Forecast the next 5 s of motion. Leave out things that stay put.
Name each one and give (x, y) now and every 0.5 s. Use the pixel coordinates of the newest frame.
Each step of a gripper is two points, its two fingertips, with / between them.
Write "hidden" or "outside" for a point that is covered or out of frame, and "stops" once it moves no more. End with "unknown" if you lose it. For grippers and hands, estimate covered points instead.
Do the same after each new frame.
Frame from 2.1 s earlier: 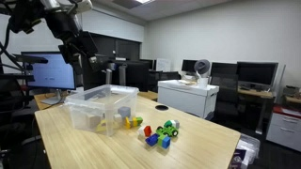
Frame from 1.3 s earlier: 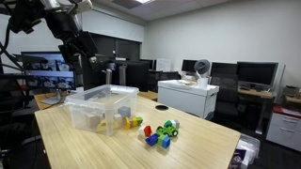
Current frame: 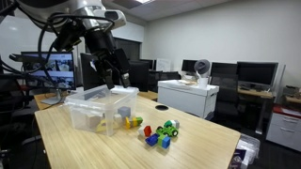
dark blue toy brick: (152, 139) (152, 139) (152, 139) (152, 139) (152, 139) (152, 139) (156, 142) (154, 143) (146, 144) stops
green and blue toy block: (164, 141) (164, 141) (164, 141) (164, 141) (164, 141) (164, 141) (168, 143) stops
gripper: (126, 87)/(112, 89) (144, 102)/(128, 102) (150, 123)/(135, 117) (157, 130)/(142, 123) (162, 137)/(147, 129) (163, 143)/(148, 135) (161, 144)/(153, 139) (158, 143)/(153, 140) (150, 127)/(145, 125) (150, 104)/(142, 104) (148, 120)/(133, 115)

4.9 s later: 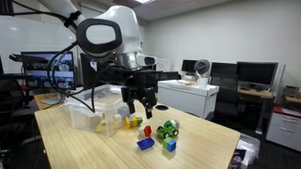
dark blue toy brick: (146, 144) (146, 144) (146, 144) (146, 144) (146, 144) (147, 141) (147, 108) (126, 82) (109, 89) (119, 120) (119, 120)
gripper: (149, 118)/(134, 114) (144, 136)/(130, 126) (148, 150)/(134, 138) (155, 149)/(140, 139) (153, 148)/(144, 142) (150, 144)/(145, 140) (155, 109)/(148, 109) (129, 79)/(123, 80) (114, 85)/(104, 85) (119, 82)/(104, 81) (135, 83)/(120, 81)

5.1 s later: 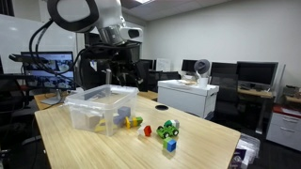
red and white toy block: (145, 131) (145, 131) (145, 131) (145, 131) (145, 131) (145, 131) (145, 131) (145, 132) (145, 135) (145, 116) (126, 89)
gripper: (140, 89)/(125, 86) (141, 115)/(128, 106) (143, 125)/(131, 115) (148, 129)/(136, 119) (145, 127)/(134, 118) (146, 134)/(134, 124) (148, 134)/(137, 124) (150, 136)/(141, 129) (150, 140)/(141, 133) (150, 126)/(139, 122) (134, 81)/(124, 81)

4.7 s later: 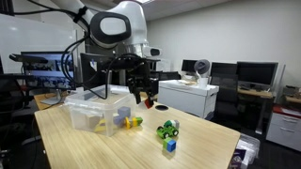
red and white toy block: (146, 104) (116, 81) (102, 105) (94, 123) stops
green and blue toy block: (169, 145) (169, 145) (169, 145) (169, 145) (169, 145) (169, 145) (169, 145) (169, 145) (170, 144) (169, 144) (166, 132)
gripper: (151, 106)/(140, 104) (123, 79)/(112, 79) (109, 86)/(93, 85) (127, 73)/(111, 74) (160, 74)/(143, 76) (156, 113)/(143, 104) (166, 128)/(154, 117) (181, 141)/(167, 128) (184, 148)/(168, 134) (178, 155)/(164, 144) (173, 147)/(164, 142)

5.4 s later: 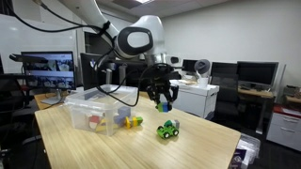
green and blue toy block: (163, 107) (129, 83) (102, 98) (82, 119) (81, 121) stops
green toy car: (167, 131) (167, 131) (167, 131) (167, 131) (167, 131) (167, 131) (167, 131) (167, 131) (169, 133) (166, 127) (162, 119)
gripper: (170, 112)/(160, 111) (138, 79)/(130, 80) (112, 82)/(99, 83) (133, 72)/(116, 74) (170, 74)/(152, 76) (182, 112)/(165, 106) (181, 125)/(166, 117) (169, 131)/(155, 122) (168, 140)/(155, 132) (169, 140)/(159, 135) (164, 136)/(155, 131)

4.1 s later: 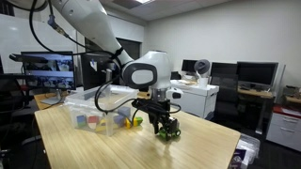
red and white toy block: (93, 123) (93, 123) (93, 123) (93, 123) (93, 123) (93, 123) (90, 123) (87, 124) stops
green toy car: (169, 133) (165, 125) (161, 117) (156, 107) (139, 88) (112, 82) (96, 96) (96, 121) stops
gripper: (168, 140)/(157, 134) (168, 140)/(159, 135) (163, 134)/(153, 129) (155, 115)/(145, 112) (139, 91)/(129, 90) (102, 89)/(90, 87) (102, 85)/(83, 84) (143, 68)/(125, 72) (166, 84)/(150, 85) (167, 85)/(150, 86) (169, 97)/(154, 95)

